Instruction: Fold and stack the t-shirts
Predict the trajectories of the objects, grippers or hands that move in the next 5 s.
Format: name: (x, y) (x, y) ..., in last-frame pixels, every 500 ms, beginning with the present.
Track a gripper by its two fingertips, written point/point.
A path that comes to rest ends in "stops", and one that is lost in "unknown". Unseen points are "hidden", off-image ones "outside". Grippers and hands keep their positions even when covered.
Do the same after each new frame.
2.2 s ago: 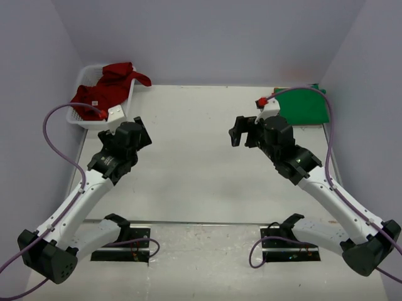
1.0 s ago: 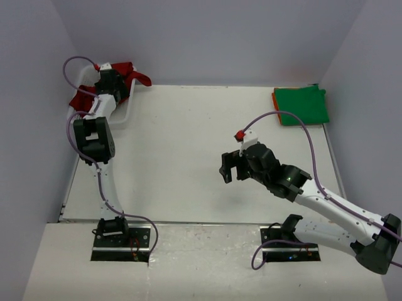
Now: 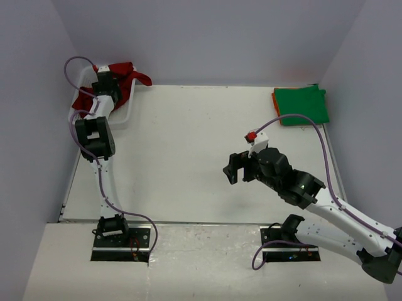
red t-shirt: (109, 88) (110, 84) (121, 74) (199, 70) (207, 137) (189, 148) (179, 149) stops
robot's left gripper: (104, 100)/(116, 97) (111, 94)/(111, 94) (119, 29)/(119, 29) outside (181, 122)/(181, 122) (162, 119)/(162, 119) (162, 131)/(163, 131) (163, 131)/(164, 131) (162, 132)/(165, 132) (155, 141)/(174, 140) (150, 150)/(169, 149)
robot's right gripper: (224, 169)/(244, 161) (222, 174)/(242, 166) (219, 172)/(239, 166) (228, 161)/(251, 161) (225, 162)/(247, 161) (225, 160)/(247, 158) (196, 152)/(209, 150) (192, 156)/(202, 155) (199, 157)/(199, 157) (205, 141)/(205, 141) (211, 147)/(211, 147)

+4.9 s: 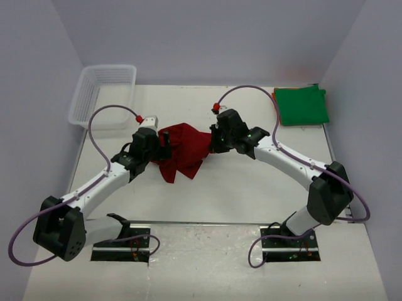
red t-shirt: (180, 149) (182, 148) (181, 148) (182, 148) (185, 148) (195, 148) (200, 136) (195, 129) (175, 143) (192, 167) (189, 164)
robot's left gripper: (151, 150)/(170, 149) (163, 154)/(172, 154) (175, 181)/(184, 181) (168, 179)/(178, 179) (173, 177)/(173, 177) (179, 148)/(179, 148) (121, 108)/(121, 108) (44, 89)/(44, 89) outside (111, 97)/(111, 97) (147, 109)/(147, 109)
robot's right gripper: (210, 148)/(210, 148) (217, 143)/(217, 143) (218, 143)/(218, 143) (220, 146)/(220, 146) (224, 145)/(224, 145) (229, 128)/(229, 128) (267, 78)/(267, 78) (323, 58)/(323, 58) (345, 89)/(345, 89) (282, 103)/(282, 103) (274, 118)/(274, 118)

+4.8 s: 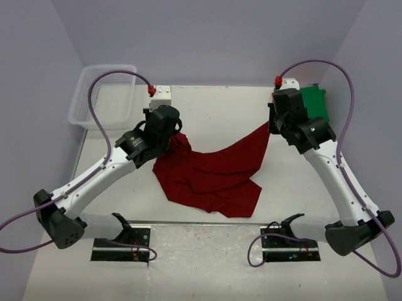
red t-shirt: (210, 177) (167, 150) (130, 133) (169, 146) (139, 129) (184, 169) (201, 174) (204, 165) stops
robot's left gripper: (157, 116)/(157, 116) (137, 87)/(137, 87) (5, 76)/(5, 76) (101, 67)/(101, 67) outside (144, 57)/(144, 57) (162, 101)/(162, 101) (140, 92)/(162, 91) (137, 93)/(163, 89) (142, 109)/(166, 106) (144, 113)/(167, 110)
robot's right gripper: (275, 122)/(275, 122) (263, 115)/(263, 115) (259, 118)/(259, 118) (256, 125)/(256, 125) (286, 132)/(286, 132) (248, 112)/(248, 112) (252, 131)/(252, 131) (250, 116)/(266, 115) (225, 149)/(231, 147) (212, 186)/(219, 183) (207, 194)/(216, 189)

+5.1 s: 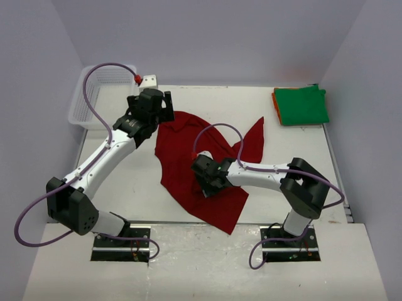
robot's left gripper: (144, 113)/(167, 110) (142, 115)/(166, 111) (143, 115)/(166, 113) (144, 117)/(167, 114) (144, 117)/(167, 115) (145, 118)/(168, 116) (145, 119)/(168, 116) (146, 121)/(169, 119) (141, 128)/(157, 124) (147, 112)/(161, 107) (148, 117)/(161, 113)
robot's right gripper: (207, 194)/(216, 189) (211, 194)/(215, 192) (210, 195)/(216, 192) (212, 196)/(216, 194) (212, 197)/(217, 195) (213, 197)/(215, 196) (215, 196)/(216, 196) (216, 189)/(216, 189) (218, 180)/(218, 180) (220, 183)/(220, 183) (239, 186)/(239, 186)

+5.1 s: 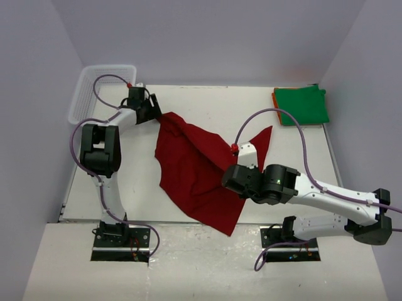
red t-shirt: (207, 171) (207, 171) (207, 172) (207, 172) (207, 172) (207, 172) (207, 172) (206, 171) (192, 144) (194, 128) (206, 155)
robot's left gripper: (148, 119)/(161, 114) (148, 118)/(162, 114) (153, 114)/(164, 110) (151, 119)/(162, 115) (151, 119)/(163, 115) (153, 121)/(162, 117) (158, 119)/(158, 119) (154, 100)/(154, 100) (127, 64)/(127, 64) (51, 55)/(51, 55) outside
robot's right gripper: (242, 185)/(242, 185) (246, 185)/(246, 185) (243, 187)/(243, 187) (243, 187)/(243, 187) (242, 187)/(242, 187) (242, 188)/(242, 188) (242, 188)/(242, 188) (240, 171)/(240, 171) (285, 83)/(285, 83) (306, 54)/(306, 54) (388, 99)/(388, 99)

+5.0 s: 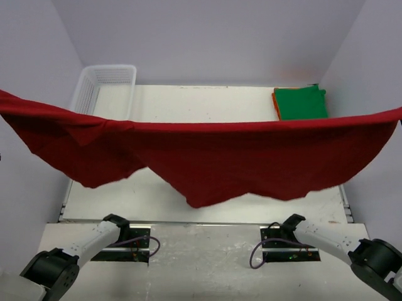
red t-shirt: (207, 152) (195, 173) (201, 158) (205, 142) (201, 126) (201, 130) stops
robot's left gripper: outside (139, 39)/(139, 39) (162, 87)/(162, 87) (150, 76)/(150, 76) (142, 54)/(142, 54) (135, 63)/(156, 63) (144, 117)/(163, 112) (151, 135)/(168, 132) (148, 132)/(166, 129) (146, 131)/(164, 128) (142, 130)/(161, 127)
robot's right gripper: (398, 102)/(398, 102) (270, 77)/(270, 77) (262, 90)/(262, 90) (266, 76)/(266, 76) (270, 67)/(270, 67) (267, 71)/(285, 72) (268, 126)/(279, 133) (280, 151)/(287, 159) (279, 152)/(284, 159) (281, 150)/(284, 155) (280, 154)/(285, 159)

